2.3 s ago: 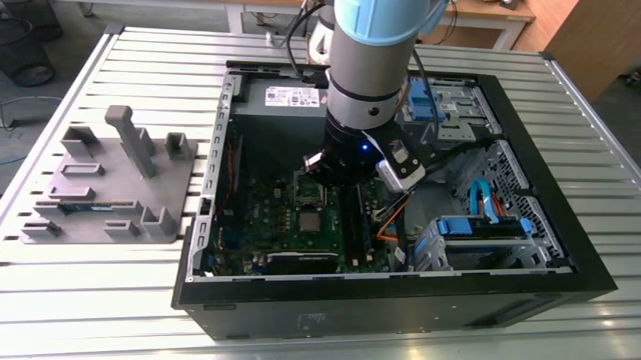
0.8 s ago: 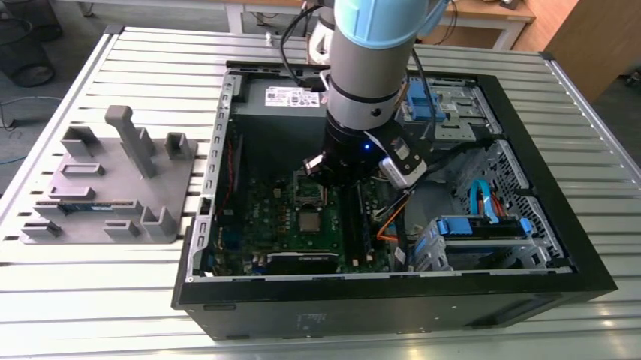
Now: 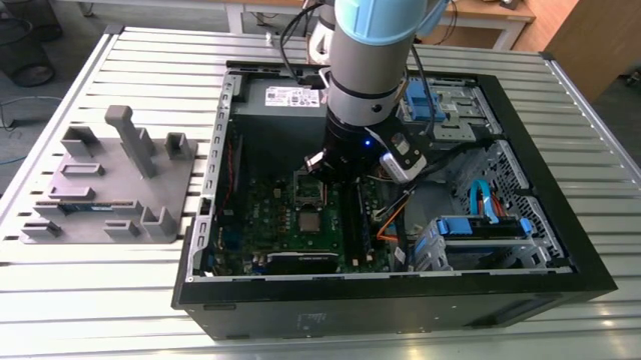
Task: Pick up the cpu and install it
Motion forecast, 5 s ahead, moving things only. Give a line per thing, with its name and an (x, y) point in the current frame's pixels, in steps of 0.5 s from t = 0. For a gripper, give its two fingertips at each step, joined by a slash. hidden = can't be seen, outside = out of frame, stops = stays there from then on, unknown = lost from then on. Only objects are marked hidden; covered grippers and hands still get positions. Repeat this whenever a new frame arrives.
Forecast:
gripper: (347, 194)/(346, 194) (346, 191)/(346, 191) (346, 190)/(345, 190) (345, 188)/(345, 188) (345, 187)/(344, 187) (344, 186)/(344, 186) stops

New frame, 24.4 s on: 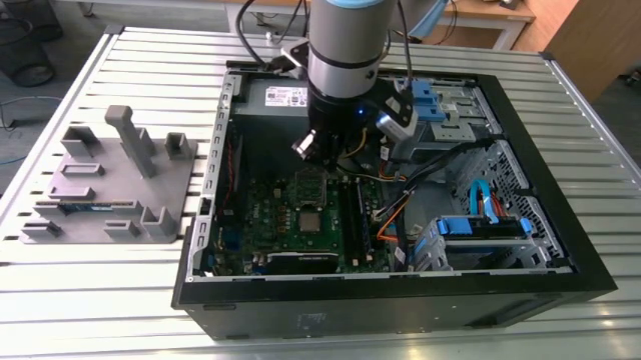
metal CPU socket cover: (309, 188) (309, 189) (309, 190) (309, 191) (309, 192) (309, 193) (309, 196) (309, 210) (309, 222) stops
gripper: (332, 170)/(332, 170) (333, 172)/(332, 173) (333, 176)/(333, 176) (333, 179)/(333, 179) (333, 182)/(333, 183) (334, 186)/(333, 186) (334, 189)/(334, 189) (334, 192)/(334, 192) stops

